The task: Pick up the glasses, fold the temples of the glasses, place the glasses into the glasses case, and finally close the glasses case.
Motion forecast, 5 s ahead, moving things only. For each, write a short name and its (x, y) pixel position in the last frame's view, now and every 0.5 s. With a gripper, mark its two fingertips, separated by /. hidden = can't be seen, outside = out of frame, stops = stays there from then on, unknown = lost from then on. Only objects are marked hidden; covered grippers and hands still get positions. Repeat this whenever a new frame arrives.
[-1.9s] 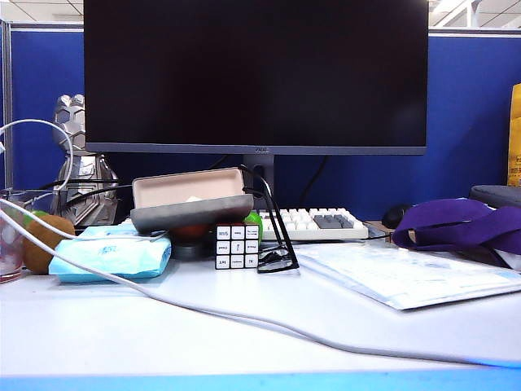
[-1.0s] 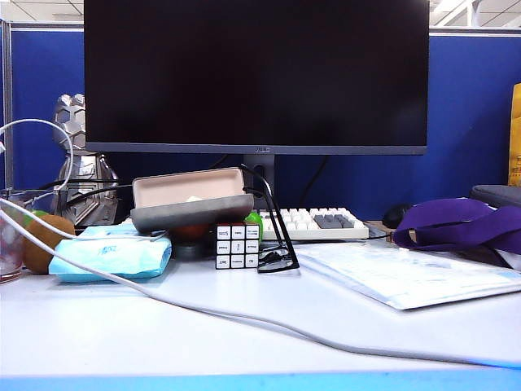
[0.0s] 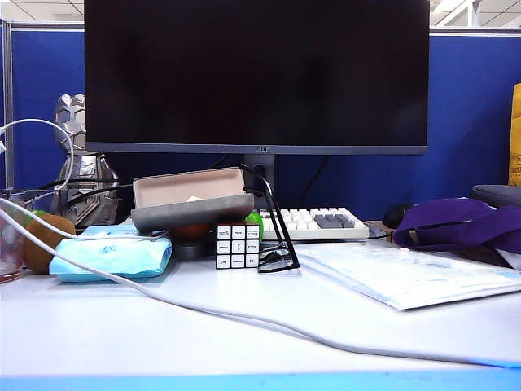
black-framed glasses: (273, 230) (273, 230) (273, 230) (281, 214) (312, 218) (303, 253) (284, 271) stops
robot's right gripper: (360, 2)/(360, 3) (271, 124)/(272, 124) (255, 182)/(272, 189) (261, 191)/(262, 191) (287, 153)/(288, 153) (246, 221)/(247, 221) (201, 168)/(227, 172) (301, 130)/(321, 138) (296, 207)/(318, 215) (319, 236)/(343, 241) (316, 253)/(339, 257)

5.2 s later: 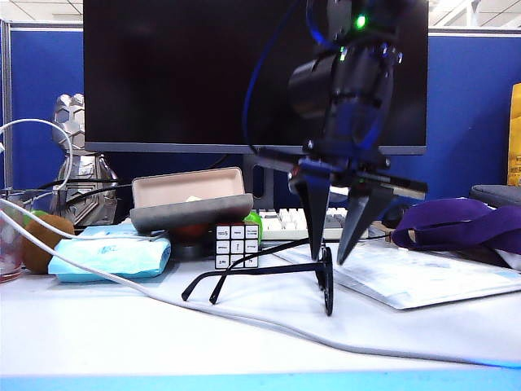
black-framed glasses: (281, 273) (282, 273) (275, 262) (232, 225) hidden hidden hidden hidden hidden hidden hidden
robot's right gripper: (317, 263)/(340, 267) (317, 274)/(333, 277) (319, 273)/(324, 274) (246, 227)/(250, 230) (171, 64)/(173, 69) outside outside outside outside outside outside

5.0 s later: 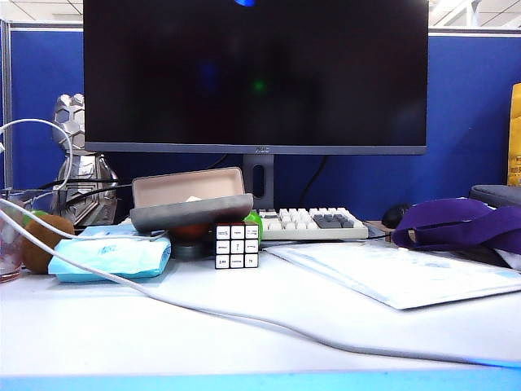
black-framed glasses: hidden hidden hidden hidden hidden hidden hidden (249, 55) (261, 55) stops
robot's left gripper: outside outside outside outside outside outside outside (143, 105)/(144, 104) (139, 182)/(154, 183) (152, 191)/(153, 192) (151, 180)/(160, 180)
robot's right gripper: outside outside outside outside outside outside (226, 31)/(228, 35) (253, 59)/(256, 62) (267, 58)/(270, 61) stops

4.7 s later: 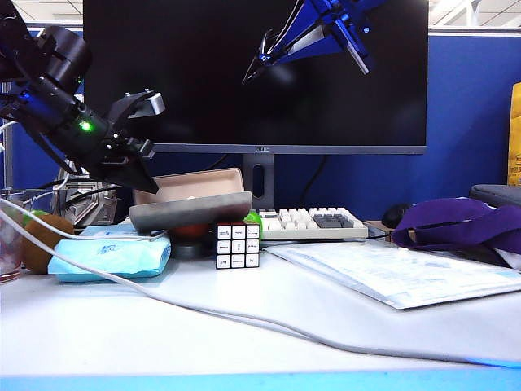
black-framed glasses: (262, 55) (262, 55) (262, 57) (262, 59) (263, 59) (291, 64) (319, 70) (345, 82) (377, 118) (385, 140) (370, 151)
gray glasses case with beige lining: (190, 200) (190, 200) (190, 200) (192, 200) (202, 199) (228, 173) (257, 151) (298, 178) (287, 213) (279, 247) (298, 242)
robot's left gripper: (156, 190)/(157, 190) (139, 155)/(154, 158) (137, 174)/(155, 184) (143, 187)/(158, 196) (156, 191)/(160, 194) (158, 152)/(163, 153) (204, 153)/(209, 153) (236, 169)/(243, 170) (218, 213)/(226, 214) (218, 228)/(224, 231) (231, 226)/(237, 229)
robot's right gripper: (268, 58)/(270, 61) (268, 59)/(270, 62) (266, 57)/(268, 60) (267, 60)/(270, 64) (268, 61)/(270, 64) (291, 66)/(294, 69) (322, 70)/(325, 73) (345, 86)/(349, 90) (381, 110)/(385, 113) (372, 137)/(375, 139) (346, 140)/(347, 141)

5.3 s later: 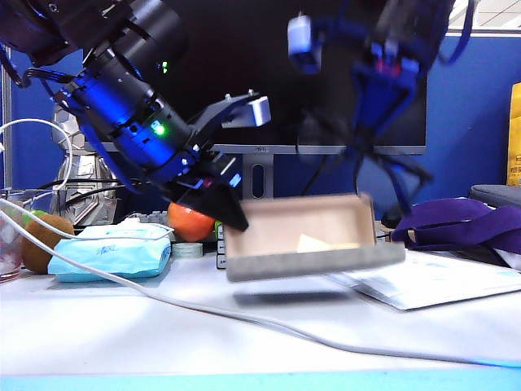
black-framed glasses: (364, 161) (371, 178) (360, 176) (334, 179) (318, 204) (311, 227) (306, 241) (304, 257) hidden hidden hidden
gray glasses case with beige lining: (309, 239) (309, 253) (307, 258) stops
robot's left gripper: (239, 223)/(244, 225) (244, 214)/(258, 218) (236, 160)/(251, 162) (213, 188)/(227, 191) (187, 186)/(204, 190) (183, 187)/(200, 190) (181, 189)/(198, 192) (181, 189)/(198, 193) (178, 191)/(196, 195) (194, 171)/(195, 171) (219, 147)/(221, 147)
robot's right gripper: (349, 161)/(349, 161) (359, 180)/(359, 180) (350, 178)/(349, 178) (316, 174)/(316, 173) (308, 211)/(307, 210) (297, 240)/(297, 239) (312, 247)/(311, 245) (311, 255)/(307, 242) (303, 198)/(304, 191) (387, 185)/(387, 185) (379, 185)/(379, 185)

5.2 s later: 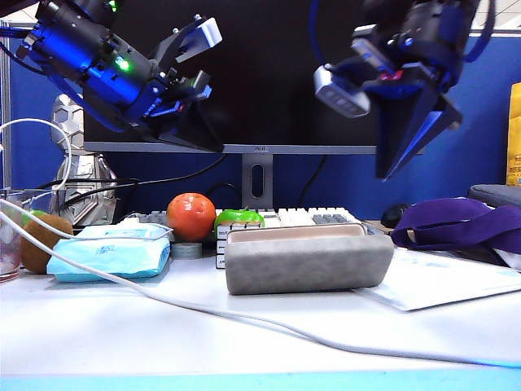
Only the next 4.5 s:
robot's left gripper: (221, 149)/(223, 149) (227, 147)/(229, 147) (236, 162)/(237, 162) (257, 166)/(259, 165) (269, 209)/(271, 208) (266, 233)/(268, 233) (275, 233)/(277, 233) (242, 251)/(244, 252) (238, 250)/(240, 250) (248, 258)/(249, 258)
robot's right gripper: (384, 179)/(384, 179) (408, 138)/(408, 138) (384, 205)/(384, 206) (362, 241)/(362, 241) (350, 264)/(350, 264) (346, 261)/(346, 261) (348, 263)/(348, 263) (355, 273)/(355, 273) (345, 263)/(345, 263) (345, 263)/(345, 263)

